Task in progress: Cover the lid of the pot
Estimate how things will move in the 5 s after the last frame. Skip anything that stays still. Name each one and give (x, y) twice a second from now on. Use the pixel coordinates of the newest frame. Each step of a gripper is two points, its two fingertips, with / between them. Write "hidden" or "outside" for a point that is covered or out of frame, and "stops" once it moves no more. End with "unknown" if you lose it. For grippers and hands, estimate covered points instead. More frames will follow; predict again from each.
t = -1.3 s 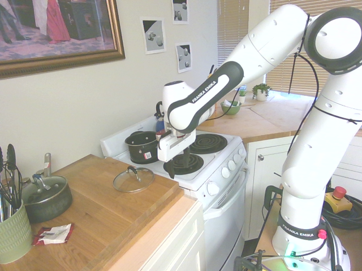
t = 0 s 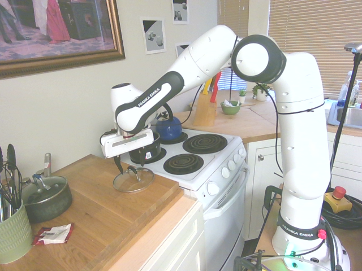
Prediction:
glass pot lid: (134, 179) (134, 179) (134, 179) (134, 178) (133, 172) (134, 149) (135, 139) (136, 136) (137, 135) (138, 136) (141, 137)
robot gripper: (122, 174)/(143, 167) (125, 174)/(141, 168) (128, 174)/(139, 170) (130, 174)/(136, 172) (129, 168)/(135, 166) (130, 144)/(135, 143) (131, 134)/(136, 133) (132, 130)/(136, 130) (133, 130)/(137, 130) (135, 131)/(139, 131) (138, 132)/(141, 132)

